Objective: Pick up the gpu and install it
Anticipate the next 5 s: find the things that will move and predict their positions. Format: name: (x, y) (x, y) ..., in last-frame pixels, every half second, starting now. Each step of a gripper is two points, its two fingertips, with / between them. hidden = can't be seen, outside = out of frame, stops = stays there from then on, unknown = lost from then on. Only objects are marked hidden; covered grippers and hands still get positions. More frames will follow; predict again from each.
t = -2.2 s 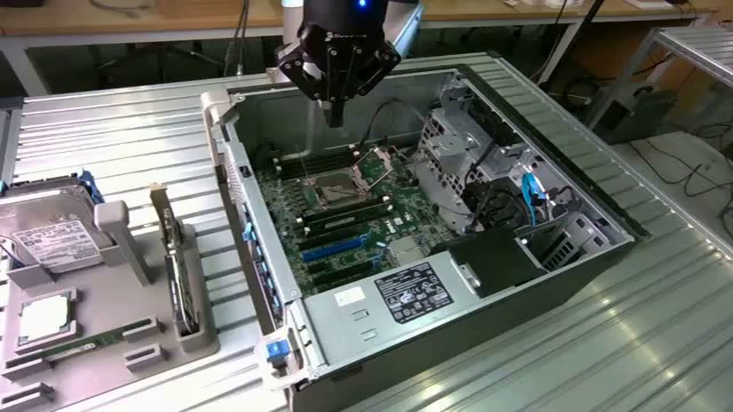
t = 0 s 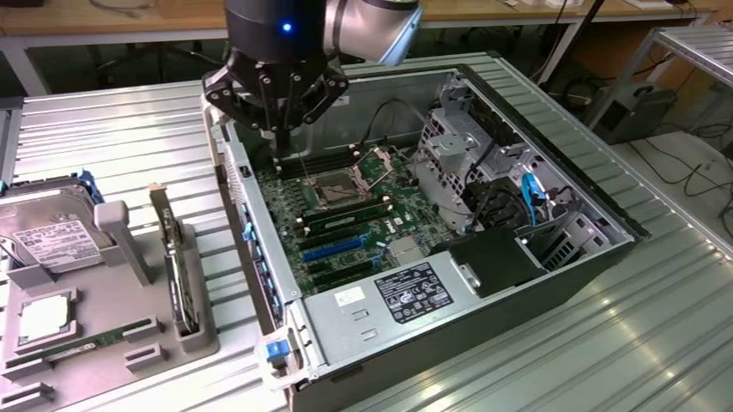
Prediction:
gripper: (287, 151)/(286, 151) (255, 164)/(254, 165) (234, 174)/(234, 174) (215, 183)/(214, 183) (195, 193)/(194, 193) (167, 209)/(167, 209) (155, 217)/(154, 217) (155, 217)/(154, 217) (155, 217)/(154, 217) (155, 217)/(154, 217) (164, 215)/(145, 219)

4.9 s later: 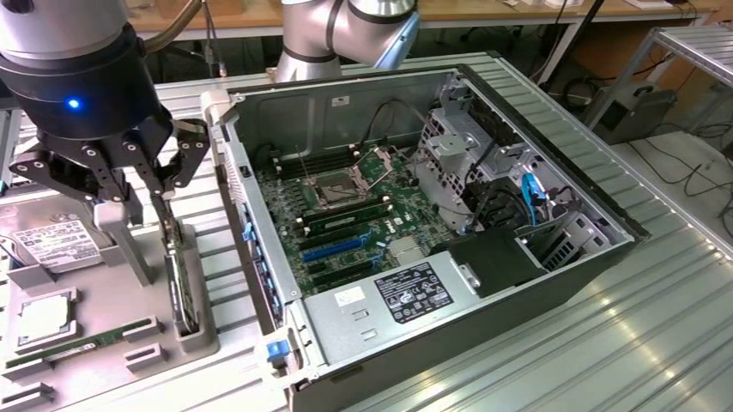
gripper: (162, 216)/(147, 219) (171, 214)/(138, 220) (174, 220)/(137, 227) (174, 230)/(138, 237) (174, 240)/(140, 247) (176, 247)/(143, 254) (179, 251)/(146, 258) (181, 257)/(149, 264) (183, 261)/(151, 268) (186, 264)/(155, 270) (189, 268)/(159, 275)

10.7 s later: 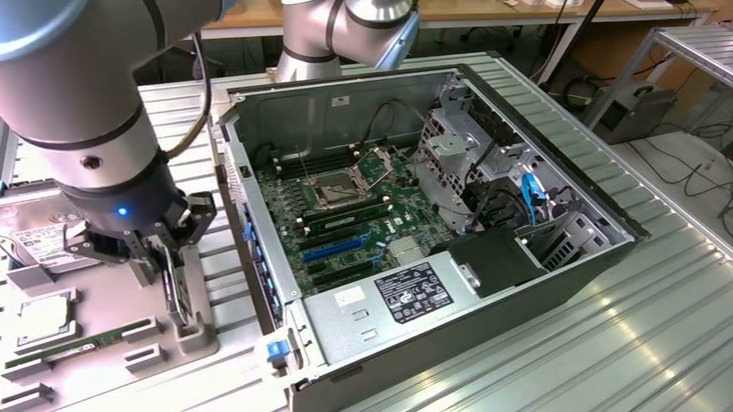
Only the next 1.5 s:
graphics card: (172, 267) (167, 258) (161, 249) (158, 244)
gripper: (177, 262)/(162, 267) (172, 252)/(157, 256) (168, 240)/(151, 244) (164, 224)/(147, 228)

